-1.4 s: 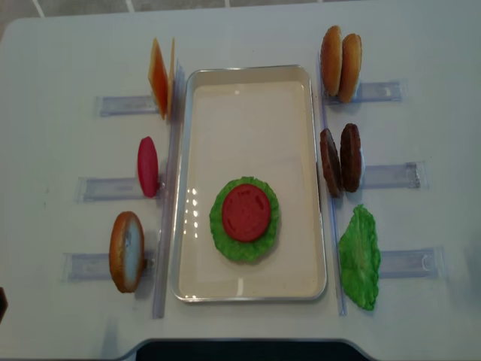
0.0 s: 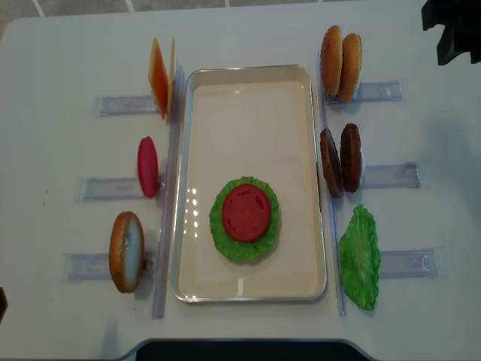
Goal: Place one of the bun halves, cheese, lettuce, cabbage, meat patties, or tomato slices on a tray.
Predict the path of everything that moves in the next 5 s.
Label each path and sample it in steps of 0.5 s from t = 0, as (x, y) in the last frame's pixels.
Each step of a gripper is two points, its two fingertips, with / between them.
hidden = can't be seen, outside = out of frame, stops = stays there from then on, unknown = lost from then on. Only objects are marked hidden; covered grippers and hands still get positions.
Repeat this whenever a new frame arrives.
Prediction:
brown meat patty: (331, 162) (331, 162) (331, 162) (331, 162) (331, 162) (331, 162) (331, 162) (332, 162) (337, 162) (333, 152) (323, 137)
right black gripper: (440, 63)/(473, 62) (372, 103)/(402, 101) (338, 129)/(368, 128) (330, 135)/(359, 135) (323, 140)/(351, 140) (317, 146)/(344, 144) (313, 153)/(339, 151) (318, 159)/(338, 158) (329, 160)/(344, 158) (329, 147)/(344, 146) (320, 130)/(336, 127)

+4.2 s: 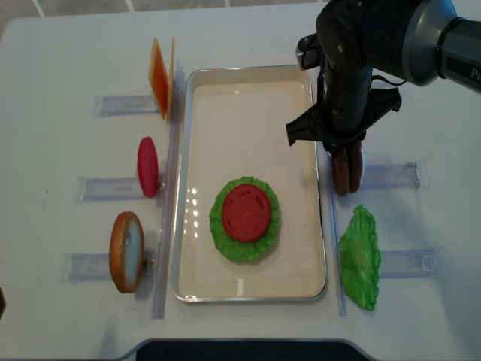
brown meat patty: (340, 161) (329, 146) (319, 131) (296, 146) (268, 169) (241, 192) (241, 200) (243, 206) (244, 207) (237, 205) (235, 205)
right black gripper: (334, 158)/(349, 156) (325, 140)/(341, 138) (317, 123)/(333, 120) (295, 137)/(310, 136) (268, 160)/(282, 162) (242, 184)/(255, 188) (242, 191)/(255, 195) (243, 196)/(256, 200) (243, 197)/(257, 201) (238, 195)/(252, 199) (236, 195)/(250, 199)

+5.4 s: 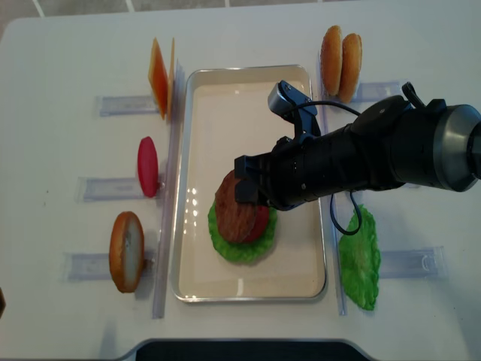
brown meat patty: (237, 206) (242, 209) (245, 212) (247, 216) stops
right black gripper: (238, 196)/(252, 199) (233, 195)/(264, 203) (240, 187)/(278, 193) (251, 179)/(291, 180) (287, 147)/(334, 137) (356, 93)/(403, 89) (430, 66)/(468, 69) (460, 82)/(479, 85) (462, 114)/(479, 117) outside outside

